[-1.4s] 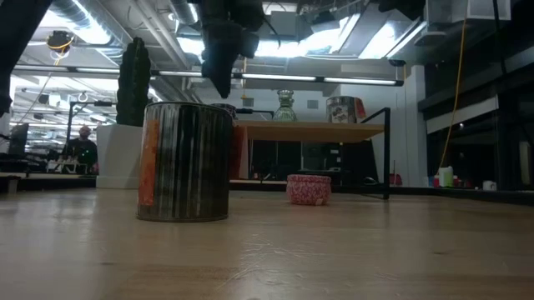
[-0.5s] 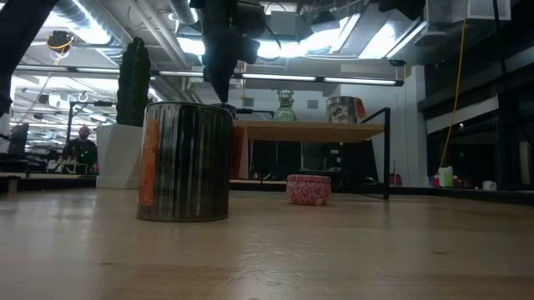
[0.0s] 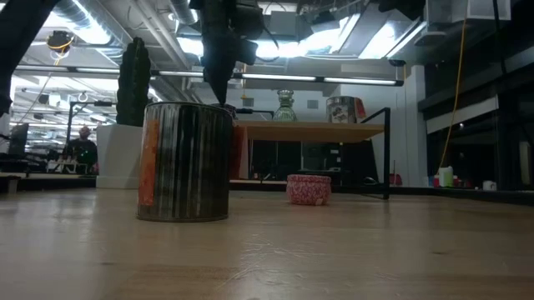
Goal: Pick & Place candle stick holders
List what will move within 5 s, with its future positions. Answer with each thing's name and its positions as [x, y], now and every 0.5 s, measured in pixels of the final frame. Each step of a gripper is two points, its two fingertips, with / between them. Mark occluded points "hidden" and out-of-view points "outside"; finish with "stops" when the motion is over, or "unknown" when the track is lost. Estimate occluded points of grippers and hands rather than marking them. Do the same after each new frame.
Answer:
robot's left gripper: [221, 103]/[221, 103] [218, 106]/[218, 106] [215, 107]/[215, 107] [215, 103]/[215, 103] [246, 66]/[246, 66] [271, 58]/[271, 58] [260, 66]/[260, 66] [250, 54]/[250, 54] stops

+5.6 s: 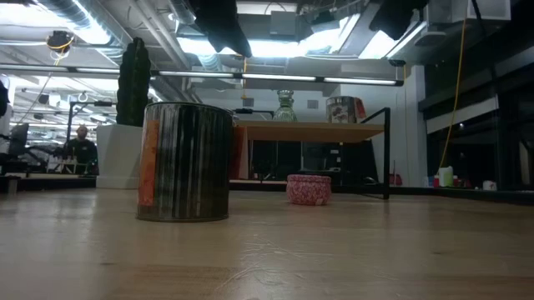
pink patterned candle tin: [309, 190] [309, 190] [309, 190] [309, 190] [309, 190] [309, 190] [309, 190] [309, 190] [299, 189] [275, 189] [270, 188]
robot's left gripper: [250, 55]/[250, 55] [250, 55]/[250, 55] [250, 55]/[250, 55] [250, 55]/[250, 55] [250, 55]/[250, 55] [250, 55]/[250, 55] [250, 55]/[250, 55] [249, 55]/[249, 55] [242, 35]/[242, 35] [236, 24]/[236, 24] [236, 24]/[236, 24]
robot's right gripper: [371, 30]/[371, 30] [372, 61]/[372, 61] [380, 85]/[380, 85] [377, 91]/[377, 91] [367, 103]/[367, 103] [354, 118]/[354, 118] [348, 155]/[348, 155] [343, 181]/[343, 181] [328, 188]/[328, 188] [301, 181]/[301, 181] [282, 165]/[282, 165]

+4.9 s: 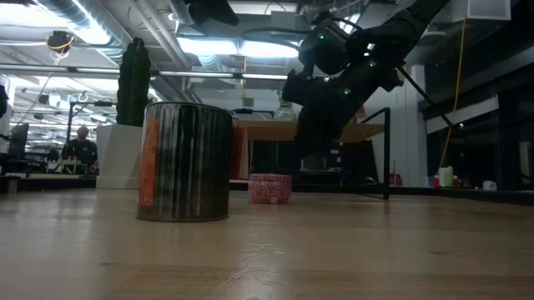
robot's left gripper: [236, 24]/[236, 24] [236, 24]/[236, 24] [237, 23]/[237, 23] [245, 45]/[244, 41] [251, 81]/[250, 70] [256, 124]/[250, 115] [265, 154]/[257, 148] [276, 154]/[269, 149] [274, 177]/[264, 178] [274, 189]/[264, 193] [281, 177]/[271, 178]
robot's right gripper: [282, 166]/[282, 166] [304, 181]/[304, 181] [304, 126]/[304, 126] [327, 35]/[327, 35] [347, 12]/[347, 12] [352, 13]/[352, 13] [352, 14]/[352, 14] [352, 14]/[352, 14] [353, 16]/[353, 16] [355, 22]/[355, 22] [356, 23]/[356, 24]

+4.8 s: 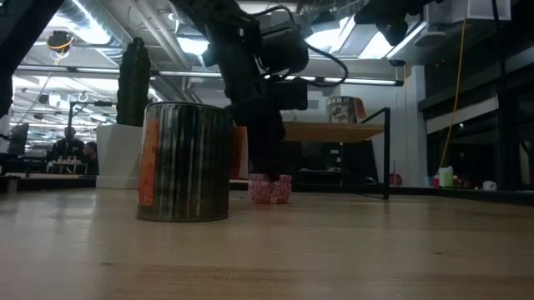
pink patterned candle tin: [270, 188] [270, 189] [269, 189] [269, 189] [269, 189] [267, 187] [268, 168] [269, 138] [258, 114] [243, 100] [227, 102]
robot's left gripper: [282, 177]/[273, 179] [274, 181]/[263, 182] [275, 181]/[265, 180] [275, 181]/[266, 180] [274, 181]/[266, 180] [274, 180]/[265, 180] [268, 168]/[258, 166] [282, 126]/[276, 117] [273, 98]/[271, 87] [240, 101]/[242, 92] [227, 99]/[231, 90]

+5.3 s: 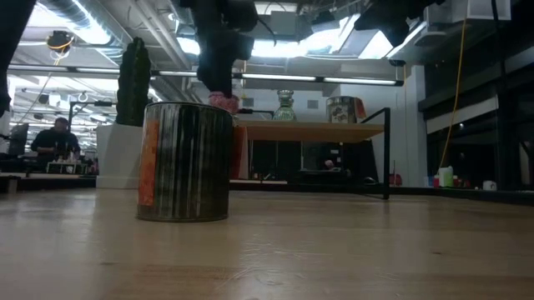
pink patterned candle tin: [224, 103] [214, 104] [210, 109] stops
robot's left gripper: [222, 104]/[227, 97] [211, 103]/[218, 98] [208, 108]/[216, 104] [208, 108]/[216, 104] [208, 109]/[216, 104] [207, 104]/[216, 98] [211, 82]/[216, 73] [233, 55]/[223, 36] [246, 52]/[225, 30] [246, 60]/[216, 35] [228, 50]/[174, 10]

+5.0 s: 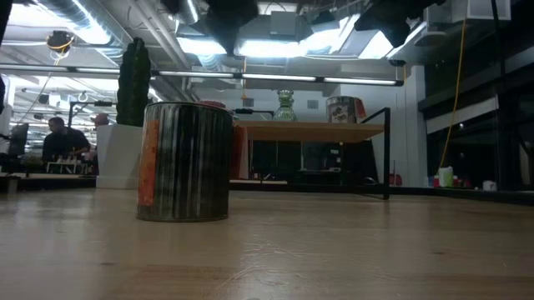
large metal can with orange label: [185, 162] [185, 162] [185, 162] [195, 162] [219, 162] [247, 163] [250, 163] [346, 167] [382, 170] [403, 171] [403, 171]
robot's left gripper: [228, 50]/[174, 10] [158, 84]/[99, 51] [125, 133]/[92, 122] [146, 145]/[140, 143] [190, 128]/[190, 128] [180, 134]/[180, 134] [190, 184]/[190, 184] [302, 178]/[301, 178] [352, 166]/[352, 166] [329, 115]/[329, 115] [295, 45]/[295, 45]
robot's right gripper: [355, 30]/[355, 30] [357, 32]/[357, 32] [362, 38]/[362, 38] [362, 39]/[362, 39] [362, 39]/[362, 39] [362, 39]/[362, 39] [362, 39]/[362, 39] [362, 39]/[362, 39] [362, 40]/[362, 40] [369, 38]/[369, 38] [383, 33]/[383, 33]

